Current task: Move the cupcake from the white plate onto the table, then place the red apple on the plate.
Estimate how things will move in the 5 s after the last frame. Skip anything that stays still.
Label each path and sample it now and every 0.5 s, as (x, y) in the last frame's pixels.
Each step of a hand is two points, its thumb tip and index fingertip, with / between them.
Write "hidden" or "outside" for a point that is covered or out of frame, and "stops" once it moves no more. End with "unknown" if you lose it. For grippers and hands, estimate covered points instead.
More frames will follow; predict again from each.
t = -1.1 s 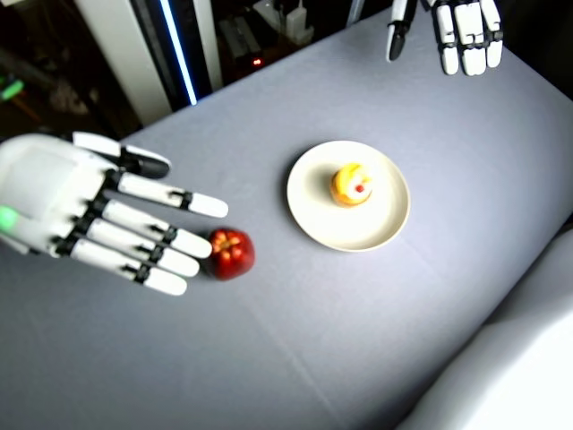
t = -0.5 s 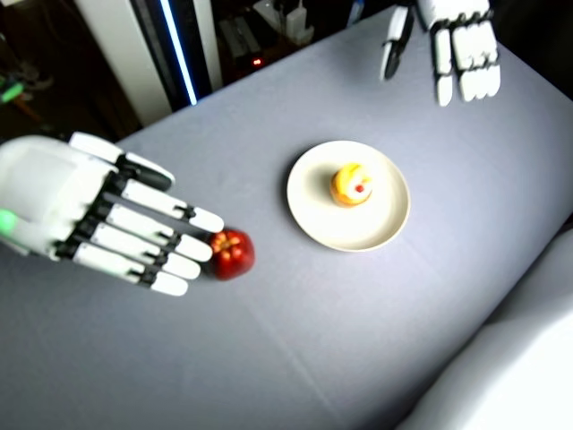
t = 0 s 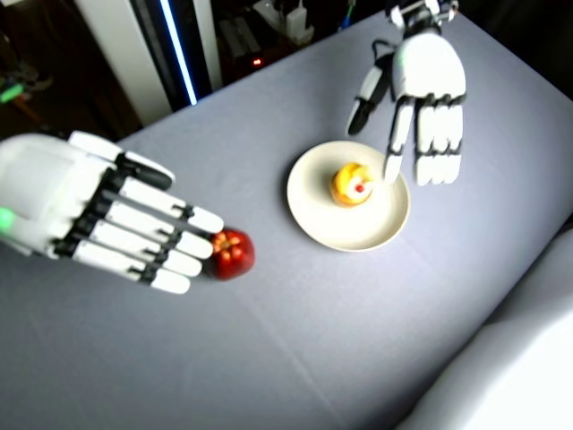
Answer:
yellow frosted cupcake: (351, 185) (351, 185) (357, 176) (406, 129) (428, 107) (421, 118) (417, 122) stops
red apple: (230, 254) (230, 254) (230, 254) (230, 254) (230, 254) (230, 254) (230, 254) (230, 254) (230, 252) (228, 244) (227, 237)
left robot hand: (170, 184)/(221, 225) (170, 186)/(220, 228) (172, 186)/(220, 230) (170, 192)/(219, 231) (174, 190)/(224, 230) (170, 193)/(219, 232) (170, 190)/(220, 229) (175, 182)/(231, 222) (188, 197)/(256, 235) (197, 210)/(253, 242) (225, 211)/(272, 234)
right robot hand: (351, 133)/(389, 181) (329, 164)/(352, 220) (346, 162)/(355, 201) (393, 112)/(404, 161) (414, 100)/(430, 131) (407, 109)/(428, 143) (403, 107)/(432, 140) (396, 96)/(446, 127) (387, 83)/(447, 105) (389, 81)/(451, 102) (391, 80)/(454, 100)

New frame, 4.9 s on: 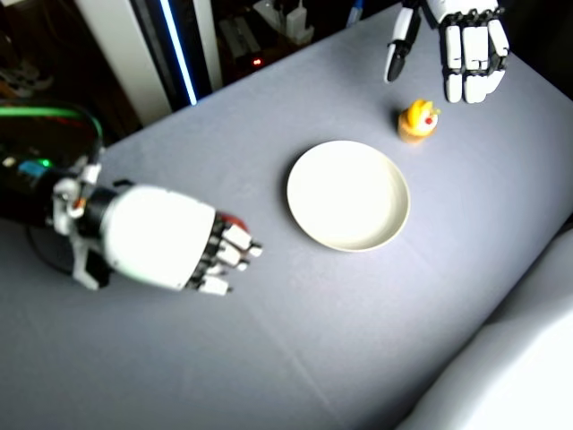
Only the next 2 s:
red apple: (227, 237) hidden hidden hidden (343, 191)
left robot hand: (204, 220)/(251, 247) (309, 171)/(355, 182) (298, 144)/(358, 152) (259, 122)/(336, 131) (228, 105)/(318, 114)
right robot hand: (390, 80)/(454, 100) (392, 79)/(454, 99) (389, 71)/(457, 85) (385, 60)/(461, 68) (381, 52)/(465, 54)

